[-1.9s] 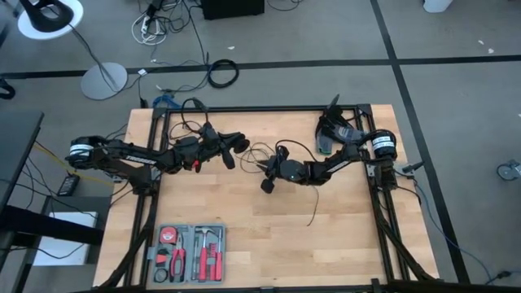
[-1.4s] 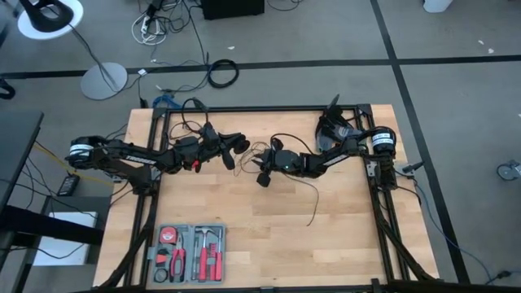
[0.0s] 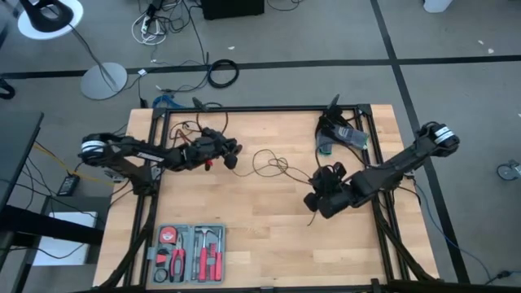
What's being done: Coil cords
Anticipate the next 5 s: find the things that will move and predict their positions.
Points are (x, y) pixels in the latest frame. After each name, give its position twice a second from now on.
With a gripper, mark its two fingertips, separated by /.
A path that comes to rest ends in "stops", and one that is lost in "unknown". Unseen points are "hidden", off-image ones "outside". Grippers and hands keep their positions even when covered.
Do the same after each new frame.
thin dark cord: (282, 173) (287, 173) (293, 174) (299, 168) (305, 140) (311, 111) (311, 116) (307, 143) (305, 161) (308, 166) (307, 167)
robot's right gripper: (309, 179)/(309, 179) (315, 183)/(315, 183) (345, 187)/(345, 187) (336, 150)/(336, 150) (372, 85)/(372, 85) (409, 37)/(410, 37) (409, 38)/(409, 38) (339, 119)/(340, 117) (314, 185)/(319, 181) (279, 163)/(284, 157) (266, 157)/(271, 150)

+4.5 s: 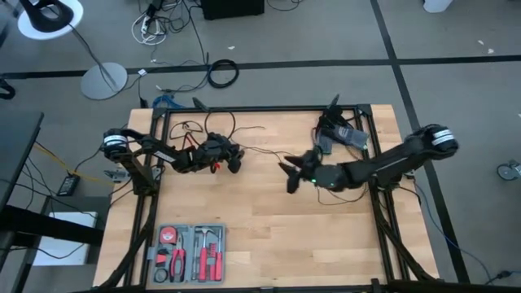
black spool: (237, 154) (237, 156) (235, 158) (234, 158) (234, 157) (234, 155) (233, 153) (229, 151) (220, 155) (219, 161) (220, 163)
thin dark cord: (308, 166) (307, 167) (306, 167) (305, 168) (305, 168) (305, 168) (305, 168) (304, 168) (299, 168) stops
robot's left gripper: (240, 147)/(240, 147) (240, 146)/(240, 146) (239, 147)/(239, 147) (238, 148)/(238, 148) (238, 146)/(238, 146) (234, 142)/(234, 142) (234, 141)/(234, 141) (231, 140)/(231, 140) (219, 146)/(219, 146) (222, 152)/(222, 152) (224, 154)/(224, 154)
robot's right gripper: (279, 163)/(284, 157) (266, 157)/(271, 150) (249, 158)/(253, 150) (248, 160)/(250, 154) (251, 159)/(251, 158) (250, 163)/(250, 163) (251, 161)/(253, 158) (256, 160)/(259, 153) (251, 163)/(254, 157) (236, 162)/(239, 155) (229, 161)/(230, 154)

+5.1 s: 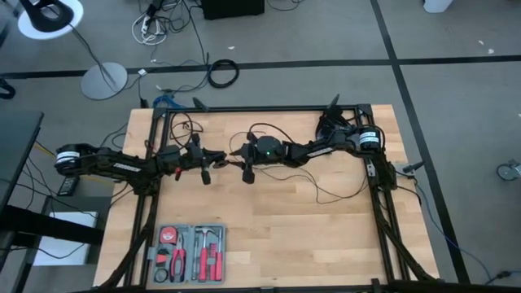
black spool: (221, 163) (221, 161) (221, 161) (224, 160) (229, 164) (230, 169) (232, 171) (234, 169) (239, 163) (241, 157) (243, 150)
robot's left gripper: (224, 153)/(224, 153) (226, 152)/(226, 152) (226, 151)/(226, 152) (226, 148)/(228, 155) (224, 151)/(225, 158) (228, 162)/(229, 169) (230, 167)/(230, 168) (228, 162)/(228, 162) (236, 164)/(236, 164) (237, 150)/(237, 150) (238, 147)/(238, 147)
robot's right gripper: (229, 163)/(229, 155) (229, 161)/(229, 159) (229, 160)/(229, 160) (231, 161)/(231, 161) (236, 168)/(236, 168) (237, 174)/(237, 174) (238, 173)/(238, 173) (241, 172)/(242, 168) (270, 166)/(271, 161) (277, 166)/(278, 163) (272, 163)/(273, 161)

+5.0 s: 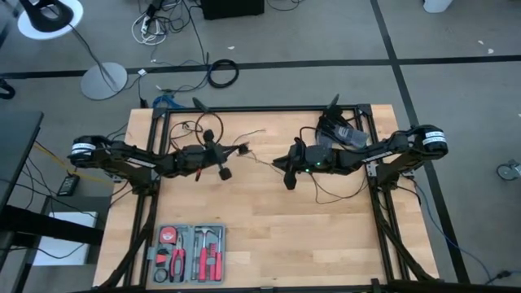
black spool: (243, 150) (243, 148) (243, 148) (247, 154) (250, 157) (251, 155) (250, 153) (250, 151) (251, 151) (250, 141) (247, 133)
robot's left gripper: (238, 147)/(238, 147) (238, 144)/(238, 144) (237, 145)/(237, 145) (241, 153)/(241, 153) (247, 158)/(247, 158) (247, 153)/(247, 153) (244, 147)/(244, 147) (244, 148)/(244, 148) (245, 147)/(245, 147) (244, 138)/(244, 138) (242, 131)/(242, 131)
robot's right gripper: (272, 163)/(273, 161) (261, 170)/(261, 170) (264, 152)/(265, 151) (265, 165)/(266, 165) (279, 160)/(279, 160) (260, 155)/(260, 153) (261, 153)/(263, 149) (259, 153)/(263, 147) (261, 148)/(262, 148) (262, 161)/(263, 161) (259, 163)/(259, 163)

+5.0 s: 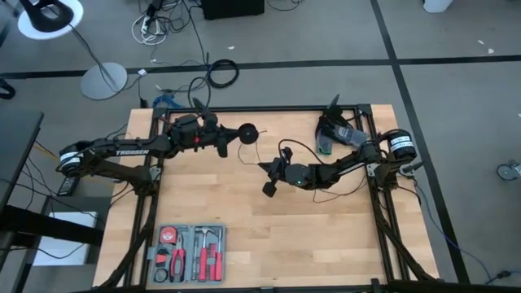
black spool: (247, 133) (245, 134) (245, 138) (245, 147) (249, 141) (247, 136) (245, 142) (244, 143) (244, 146) (245, 145) (245, 140)
thin dark cord: (301, 168) (296, 167) (295, 166) (295, 165) (294, 166) (293, 168) (292, 167) (290, 167) (291, 166) (291, 168) (291, 173)
robot's left gripper: (242, 131)/(242, 131) (240, 135)/(240, 135) (240, 134)/(240, 134) (240, 147)/(240, 147) (244, 139)/(244, 139) (242, 134)/(242, 134) (239, 141)/(239, 141) (240, 141)/(240, 141) (238, 146)/(238, 146) (238, 142)/(238, 142) (239, 138)/(239, 138)
robot's right gripper: (259, 163)/(259, 163) (246, 155)/(246, 155) (258, 159)/(258, 159) (265, 144)/(265, 144) (264, 156)/(264, 156) (245, 160)/(245, 160) (245, 155)/(245, 155) (234, 162)/(234, 162) (244, 142)/(244, 142) (259, 150)/(260, 148) (265, 166)/(268, 160)

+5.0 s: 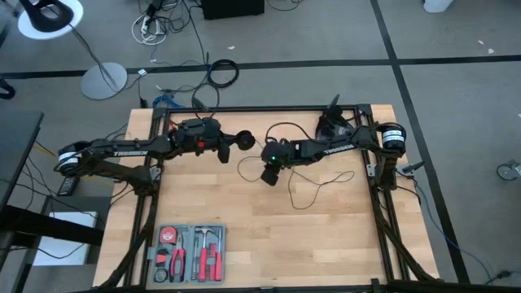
robot's right gripper: (265, 166)/(268, 160) (279, 172)/(281, 168) (288, 169)/(288, 169) (284, 169)/(286, 166) (273, 155)/(277, 150) (265, 157)/(269, 151) (271, 152)/(272, 150) (271, 150)/(273, 147) (269, 154)/(273, 148) (270, 152)/(274, 147) (273, 147)/(273, 146)

